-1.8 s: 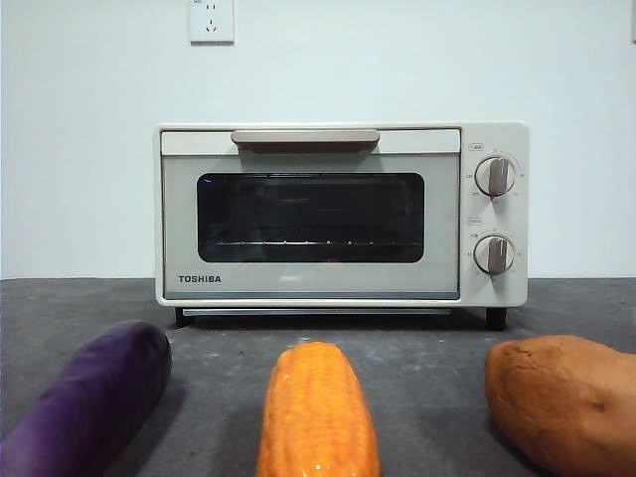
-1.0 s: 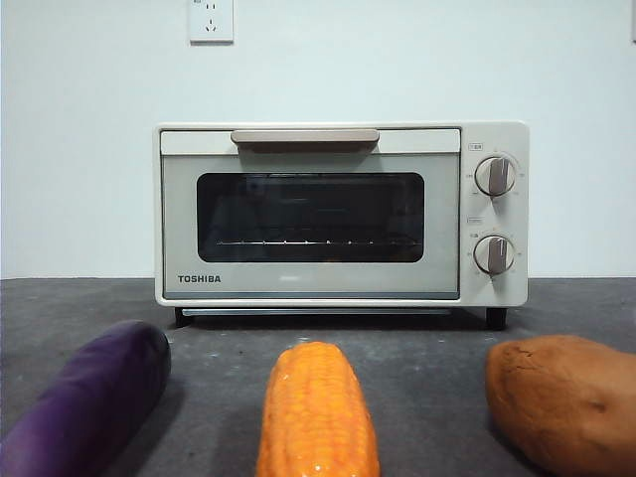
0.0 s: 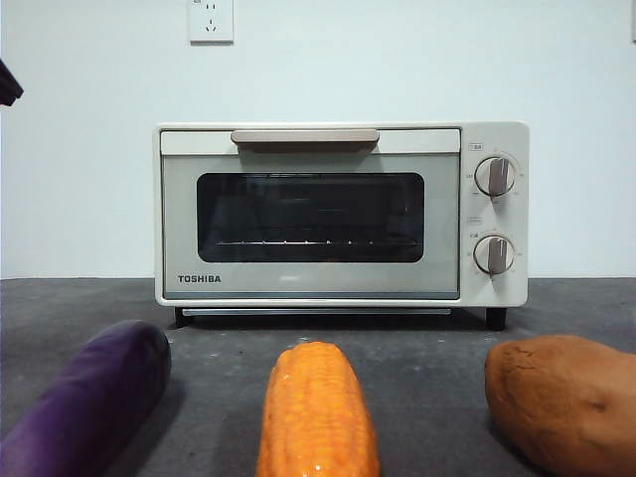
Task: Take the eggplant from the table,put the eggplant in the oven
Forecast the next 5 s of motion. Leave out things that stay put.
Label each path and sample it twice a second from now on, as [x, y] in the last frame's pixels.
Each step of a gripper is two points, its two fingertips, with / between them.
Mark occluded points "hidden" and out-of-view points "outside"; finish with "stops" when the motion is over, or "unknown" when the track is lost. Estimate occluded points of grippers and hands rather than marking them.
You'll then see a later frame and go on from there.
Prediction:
purple eggplant: [87, 405] [87, 405] [87, 405] [87, 405] [87, 405] [82, 399] [202, 264] [407, 46] hidden hidden hidden
oven door with glass window: [311, 214] [311, 214] [311, 214] [311, 214] [311, 214] [311, 214] [311, 214] [311, 214] [311, 214] [309, 219] [305, 277]
left gripper: [22, 93]/[11, 104] [36, 80]/[4, 109] [45, 70]/[3, 108] [32, 75]/[7, 99] [13, 85]/[5, 93] [10, 84]/[3, 92] [18, 70]/[11, 78] [108, 43]/[102, 50] [252, 90]/[246, 94] [294, 149]/[286, 152] [289, 166]/[280, 170]
right gripper: outside outside outside [311, 85]/[400, 140] [74, 268]/[215, 295] [41, 337]/[165, 346] [125, 258]/[196, 267] [298, 55]/[300, 83] outside outside outside

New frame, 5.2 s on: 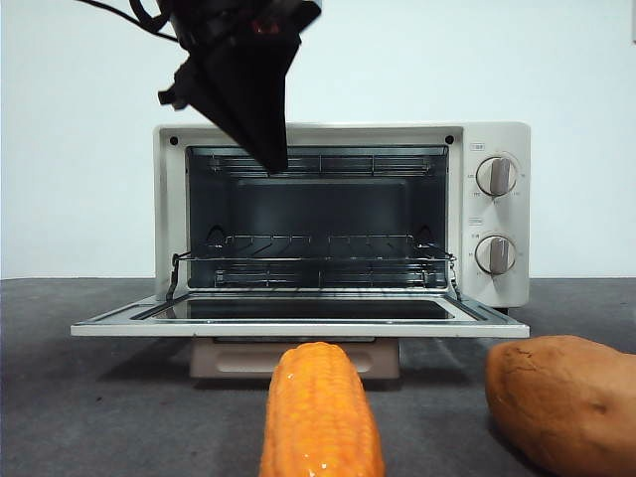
purple eggplant: hidden [561, 3] [323, 173] [331, 209] [336, 225] [335, 226] [333, 228] [330, 230] [329, 229] [331, 224] [332, 211]
oven door with glass window: [303, 316] [303, 316] [303, 316] [303, 316] [303, 316] [303, 316] [303, 316] [303, 316] [304, 313] [305, 301] [310, 227]
left gripper: [286, 168]/[276, 173] [162, 160]/[155, 166] [60, 161]/[50, 169] [71, 154]/[61, 162] [75, 153]/[65, 161] [79, 166]/[69, 174] [81, 236]/[70, 244] [90, 325]/[79, 333] [127, 353]/[116, 363] [126, 319]/[117, 330] [154, 223]/[149, 229]
right gripper: outside outside [289, 177]/[282, 193] [293, 213]/[291, 228] [283, 229]/[278, 243] [288, 144]/[282, 160] outside outside outside outside outside

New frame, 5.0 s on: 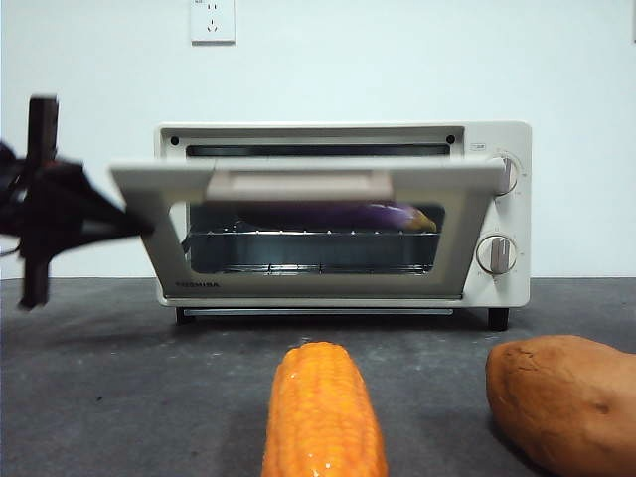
oven door with glass window: [310, 228] [312, 218] stops
left gripper: [155, 227]/[150, 233] [135, 126]/[131, 132] [109, 41]/[102, 49] [27, 141]/[20, 150] [31, 142]/[24, 151] outside outside outside outside outside outside

